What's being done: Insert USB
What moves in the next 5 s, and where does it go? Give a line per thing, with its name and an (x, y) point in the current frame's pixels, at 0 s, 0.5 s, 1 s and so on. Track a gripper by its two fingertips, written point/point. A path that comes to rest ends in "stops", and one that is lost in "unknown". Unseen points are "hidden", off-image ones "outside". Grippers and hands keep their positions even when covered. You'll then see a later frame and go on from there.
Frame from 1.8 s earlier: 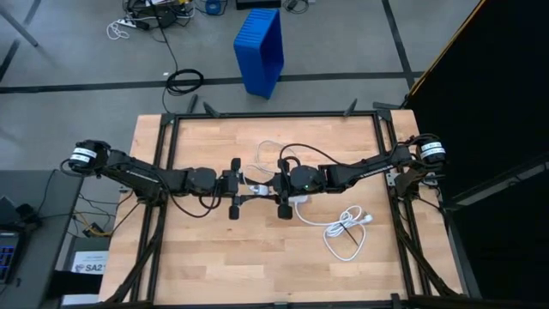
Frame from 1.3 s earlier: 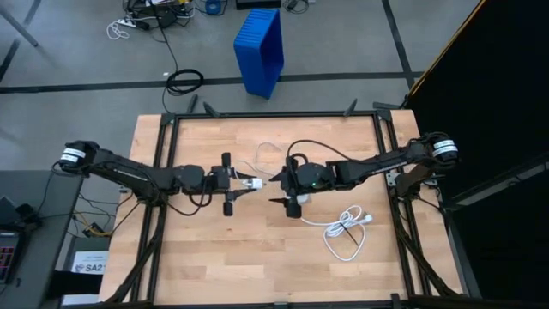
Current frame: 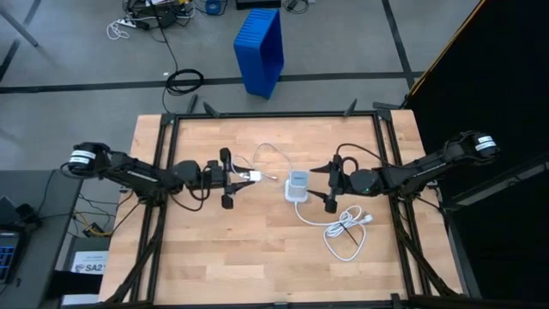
white USB charger: (255, 176) (262, 176) (266, 177) (267, 177) (267, 175) (268, 174) (269, 174) (275, 174) (274, 177) (269, 174) (275, 177)
robot's left gripper: (254, 172)/(255, 179) (264, 172)/(264, 180) (264, 173)/(265, 181) (262, 169)/(262, 177) (263, 170)/(263, 178) (267, 170)/(267, 178) (268, 170)/(269, 178) (275, 172)/(275, 179) (273, 173)/(274, 180) (269, 171)/(269, 178) (274, 173)/(274, 180)
robot's right gripper: (307, 190)/(310, 172) (296, 191)/(299, 170) (295, 188)/(295, 174) (292, 188)/(290, 174) stops

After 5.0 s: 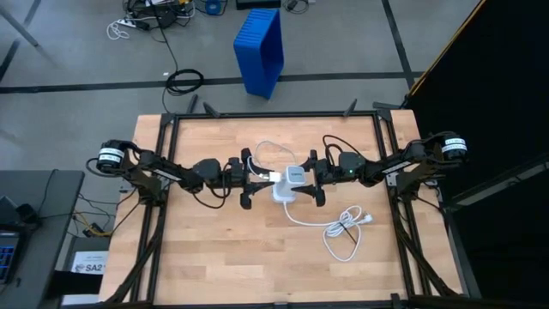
white USB charger: (275, 177) (275, 175) (275, 173) (275, 171) (278, 173) (282, 175) (283, 176) (282, 175) (282, 174) (286, 171) (290, 173)
white power strip tower: (289, 184) (289, 185) (288, 183) (287, 182) (287, 183) (286, 185) (286, 186) (286, 186) (288, 185) (294, 183) (302, 184)
thin white USB cable: (270, 160) (270, 160) (270, 159) (271, 158) (273, 158) (275, 159) (276, 159) (278, 158) (281, 158) (287, 157) (294, 156)
robot's right gripper: (291, 187)/(289, 172) (291, 189)/(289, 174) (291, 188)/(289, 174) (288, 185)/(288, 171) (287, 188)/(286, 173) (288, 189)/(286, 175) (288, 191)/(287, 177) (289, 192)/(288, 178) (289, 188)/(288, 174) (297, 188)/(297, 174) (302, 187)/(304, 174)

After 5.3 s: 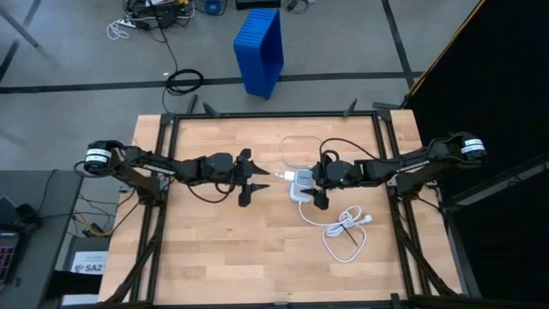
robot's left gripper: (270, 174)/(270, 185) (270, 175)/(270, 185) (269, 175)/(270, 185) (270, 174)/(270, 184) (270, 173)/(270, 184) (270, 173)/(270, 183) (271, 172)/(271, 183) (271, 172)/(271, 183) (278, 172)/(278, 184) (284, 171)/(284, 189) (290, 174)/(290, 190)
robot's right gripper: (301, 190)/(303, 177) (298, 194)/(301, 174) (301, 191)/(303, 173) (307, 185)/(310, 166) (305, 184)/(309, 166) (300, 186)/(303, 167) (293, 188)/(297, 170) (294, 188)/(296, 174) (294, 188)/(296, 175) (292, 192)/(293, 178) (292, 195)/(292, 180)

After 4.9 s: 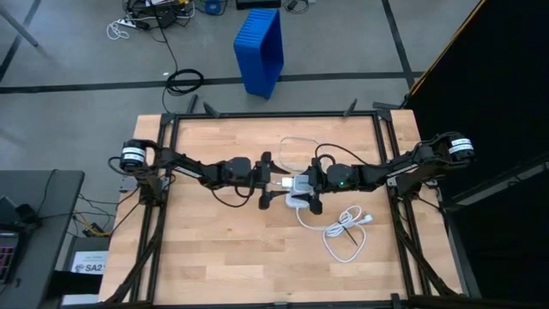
white USB charger: (287, 182) (287, 182) (283, 180) (281, 178) (280, 178) (280, 178) (280, 178) (280, 181) (278, 186) stops
white power strip tower: (299, 191) (299, 190) (300, 188) (309, 184) (314, 183) (317, 182) (320, 182) (324, 181) stops
robot's left gripper: (290, 173)/(290, 190) (290, 179)/(290, 186) (285, 177)/(285, 184) (282, 174)/(282, 181) (282, 175)/(282, 182) (282, 175)/(282, 182) (282, 175)/(282, 182) (284, 178)/(284, 185) (280, 182)/(280, 188) stops
robot's right gripper: (292, 195)/(292, 180) (292, 194)/(292, 180) (293, 193)/(294, 179) (299, 189)/(301, 175) (311, 184)/(315, 170) (311, 185)/(317, 169) (312, 181)/(318, 165) (295, 183)/(299, 167) (281, 190)/(283, 175) (280, 192)/(280, 177) (279, 187)/(280, 172)

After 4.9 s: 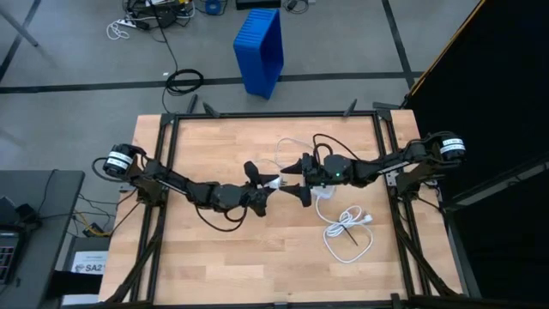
robot's left gripper: (278, 177)/(279, 184) (279, 179)/(280, 185) (279, 178)/(280, 184) (278, 179)/(279, 185) (278, 177)/(279, 183) (277, 177)/(278, 183) (277, 176)/(278, 184) (271, 172)/(273, 182) (263, 170)/(266, 181) (266, 175)/(268, 186) (268, 179)/(269, 185)

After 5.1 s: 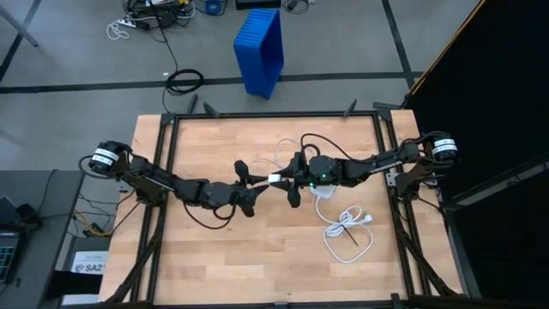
white USB charger: (274, 178) (274, 178) (275, 177) (276, 176) (276, 178) (276, 178) (277, 178) (290, 171) (303, 165) (317, 156) (333, 146)
robot's left gripper: (268, 178)/(269, 184) (271, 177)/(271, 180) (269, 176)/(269, 176) (262, 173)/(262, 173) (246, 161)/(246, 161) (237, 170)/(237, 170) (240, 169)/(240, 173) (244, 160)/(246, 170) stops
robot's right gripper: (271, 182)/(272, 176) (271, 182)/(272, 176) (271, 181)/(272, 176) (272, 181)/(273, 176) (273, 182)/(274, 177) (273, 181)/(274, 176) (273, 182)/(274, 176) (274, 188)/(275, 182) (293, 171)/(295, 165) (325, 147)/(330, 143) (342, 139)/(347, 138)

